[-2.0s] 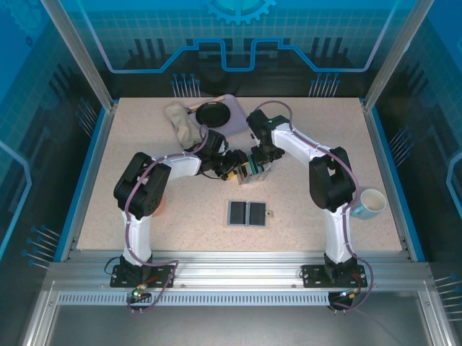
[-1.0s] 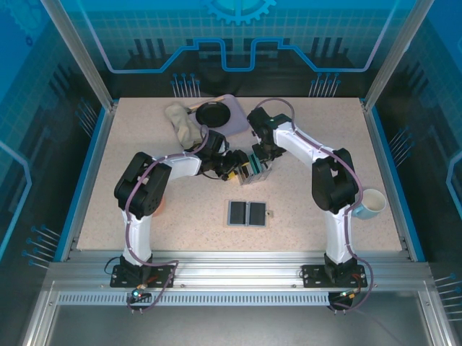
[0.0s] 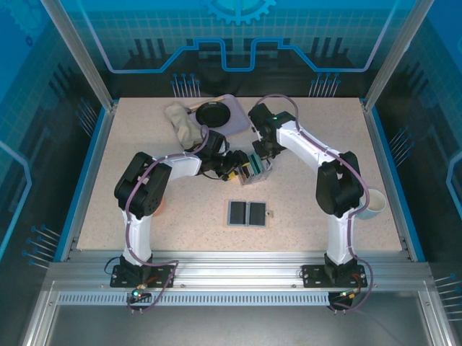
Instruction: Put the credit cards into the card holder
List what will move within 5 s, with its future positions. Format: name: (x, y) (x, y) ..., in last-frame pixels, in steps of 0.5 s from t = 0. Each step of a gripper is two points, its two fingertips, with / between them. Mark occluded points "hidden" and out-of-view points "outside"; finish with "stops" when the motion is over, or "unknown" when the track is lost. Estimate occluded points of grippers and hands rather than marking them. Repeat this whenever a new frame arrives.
white card with black stripe: (265, 159) (262, 154) (261, 148) (259, 142) (260, 141) (259, 161) (257, 201) (266, 217) (269, 215) stops
robot's left gripper: (237, 173)/(248, 164) (236, 173)/(248, 163) (240, 156)/(249, 145) (254, 146)/(256, 143) (256, 145)/(256, 145) (251, 155)/(256, 150) (218, 199)/(231, 193) (220, 214)/(232, 210) (220, 215)/(231, 212) stops
robot's right gripper: (267, 154)/(269, 153) (264, 152)/(264, 152) (268, 145)/(268, 145) (260, 142)/(261, 143) (263, 140)/(266, 143) (266, 146)/(266, 146) (259, 203)/(259, 203) (271, 213)/(271, 213) stops

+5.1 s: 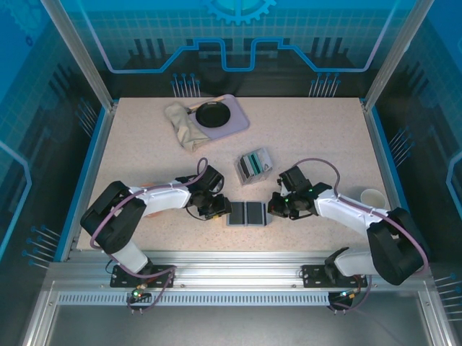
white card with black stripe: (266, 213) (266, 213) (264, 213) (268, 213) (269, 211) (270, 209) (270, 210) (269, 211) (268, 211) (265, 209) (260, 206)
robot's right gripper: (270, 211)/(270, 211) (269, 210)/(269, 210) (266, 210)/(266, 210) (271, 209)/(271, 209) (271, 210)/(271, 210) (272, 206)/(272, 206) (269, 209)/(269, 209) (271, 208)/(271, 208) (269, 208)/(269, 208) (268, 203)/(268, 203) (262, 200)/(262, 200)

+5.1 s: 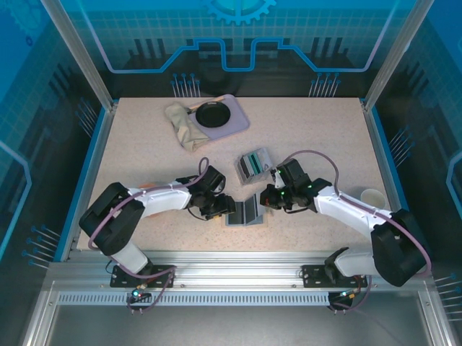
robot's left gripper: (221, 215)/(232, 211) (227, 206)/(242, 202) (238, 207)/(252, 203) (239, 207)/(251, 204) (239, 209)/(251, 206) (239, 208)/(252, 205) (241, 208)/(250, 206) (239, 209)/(246, 207) (237, 207)/(250, 204) (238, 210)/(250, 207) (239, 208)/(246, 207)

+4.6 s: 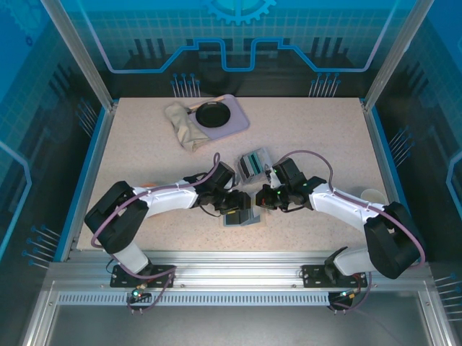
robot's left gripper: (238, 210)/(249, 208) (239, 207)/(246, 206) (234, 207)/(245, 204) (235, 207)/(244, 205) (234, 211)/(245, 208) (235, 210)/(248, 207) (234, 212)/(244, 210) (234, 210)/(240, 209) (215, 209)/(225, 205) (208, 216)/(219, 212) (209, 217)/(219, 212)

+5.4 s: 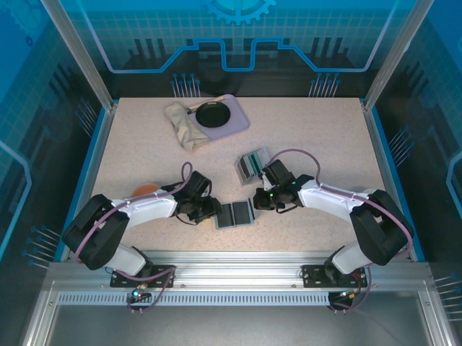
open card holder wallet: (235, 215) (235, 215) (235, 215) (235, 215) (236, 214) (241, 213) (247, 212) stops
robot's left gripper: (209, 217)/(219, 213) (209, 217)/(219, 213) (209, 217)/(218, 213) (209, 217)/(218, 214) (210, 217)/(218, 214) (216, 215)/(224, 212) (219, 212)/(231, 207) (219, 211)/(231, 206) (223, 214)/(229, 211) stops

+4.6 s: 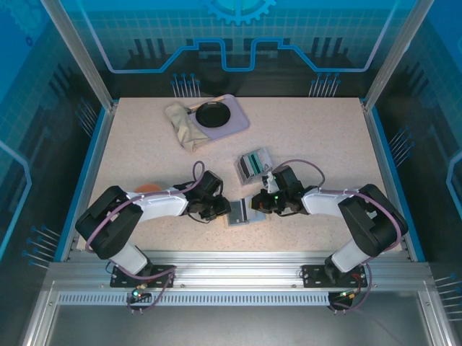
white card with black stripe: (247, 209) (245, 208) (247, 209) (247, 210) (245, 212) (243, 213) (240, 213) stops
robot's left gripper: (223, 214)/(228, 211) (223, 214)/(228, 211) (223, 213)/(228, 211) (224, 213)/(229, 211) (224, 213)/(229, 211) (224, 213)/(229, 211) (224, 213)/(229, 211) (223, 210)/(230, 207) (238, 210)/(243, 208) (238, 210)/(243, 209) (227, 197)/(236, 194)
robot's right gripper: (251, 206)/(251, 206) (249, 207)/(249, 207) (249, 205)/(249, 205) (249, 208)/(249, 208) (244, 209)/(245, 210) (248, 211)/(249, 212) (242, 211)/(244, 212) (249, 208)/(251, 208) (256, 214)/(257, 214) (263, 212)/(264, 212) (255, 174)/(264, 172)

